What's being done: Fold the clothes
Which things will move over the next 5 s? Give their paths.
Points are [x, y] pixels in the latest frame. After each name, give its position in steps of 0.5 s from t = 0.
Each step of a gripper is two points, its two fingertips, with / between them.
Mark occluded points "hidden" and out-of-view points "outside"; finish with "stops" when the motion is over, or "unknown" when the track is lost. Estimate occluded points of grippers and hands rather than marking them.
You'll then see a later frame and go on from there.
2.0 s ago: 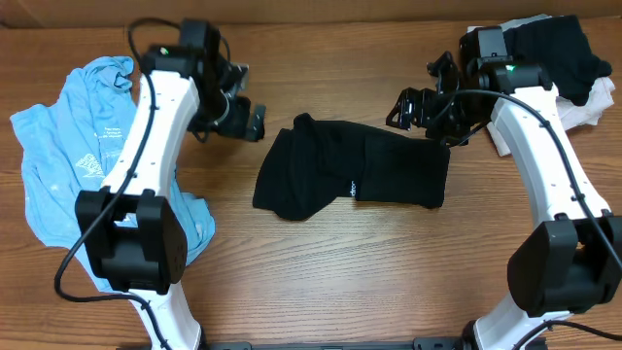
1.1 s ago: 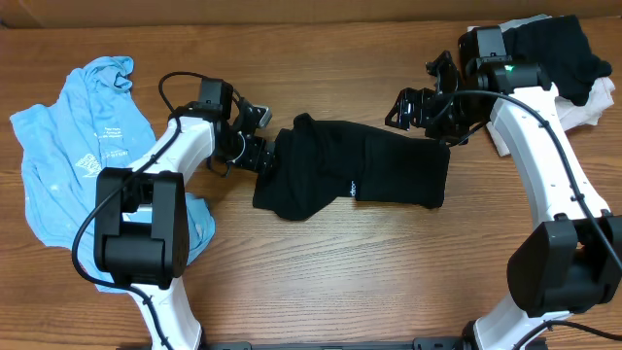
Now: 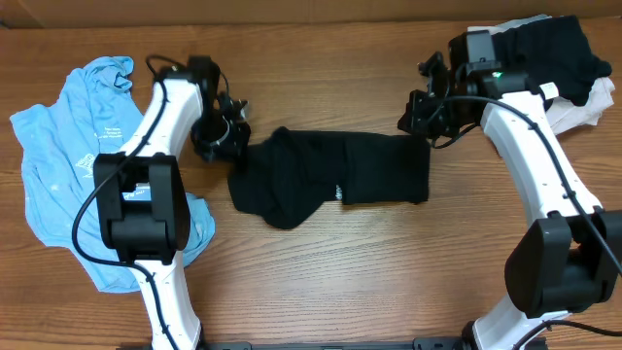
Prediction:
black garment: [328, 173] [313, 163] [323, 156] [352, 159] [361, 167] [360, 169] [360, 169] [360, 169] [360, 168] [365, 168] [375, 170]
robot's left gripper: [245, 161]/[245, 161] [237, 134]/[237, 134] [278, 110]/[278, 110] [392, 131]/[392, 131] [390, 137]/[414, 141] [393, 90]/[437, 95] [258, 11]/[313, 12] [223, 29]/[280, 28] [225, 34]/[280, 33] stops
robot's right gripper: [399, 127]/[399, 127] [387, 164]/[387, 164] [383, 170]/[383, 170] [381, 169]/[381, 169] [470, 88]/[472, 89] [484, 92]/[490, 97] [399, 150]/[418, 157] [385, 178]/[407, 187] [392, 176]/[392, 176] [441, 153]/[441, 153] [430, 191]/[441, 197]

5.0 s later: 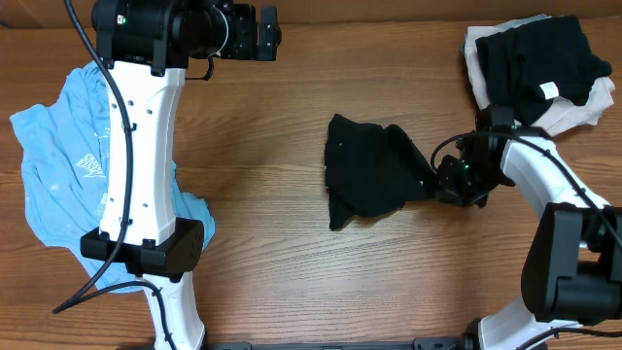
black garment: [375, 170] [380, 167] [385, 163] [391, 159] [380, 156] [369, 152] [370, 133] [415, 52] [491, 16] [536, 39] [554, 62]
robot's left gripper: [223, 36]/[278, 37] [222, 36]/[278, 39] [222, 35]/[277, 42] [222, 36]/[277, 43] [222, 38]/[277, 45] [222, 41]/[277, 48] [219, 40]/[274, 48] [214, 40]/[270, 47] [213, 35]/[269, 43] stops
robot's right gripper: [431, 193]/[440, 198] [423, 128]/[446, 133] [404, 135]/[404, 135] [440, 134]/[440, 134] [416, 156]/[447, 176] [396, 164]/[412, 181] [382, 159]/[383, 160] [425, 49]/[426, 49] outside [582, 17]/[582, 19] [556, 79]/[567, 110]

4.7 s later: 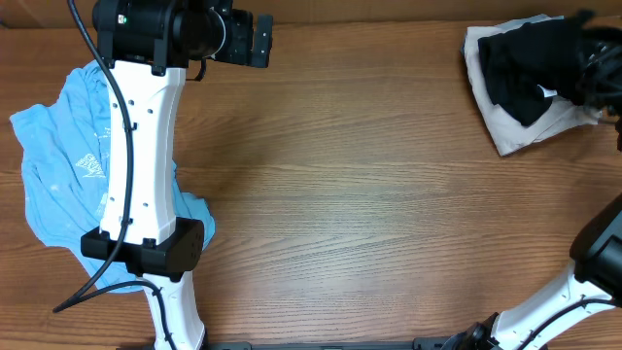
black garment: [548, 58] [558, 65] [566, 70] [566, 70] [563, 71] stops
robot's right gripper: [571, 48]/[576, 72] [566, 93]/[576, 126] [578, 94]/[595, 129] [613, 55]/outside [555, 47]/[599, 67] [527, 57]/[569, 73] [550, 12]/[600, 31] outside outside outside [481, 133]/[537, 136]

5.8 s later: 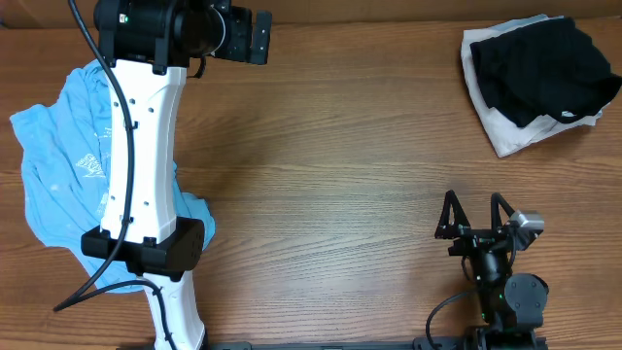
robot's left gripper: [210, 30]/[267, 38] [210, 30]/[267, 38] [210, 30]/[267, 38] [185, 3]/[251, 13] [156, 97]/[218, 103] [165, 173]/[221, 179] [169, 194]/[223, 200] [175, 203]/[227, 208] stops

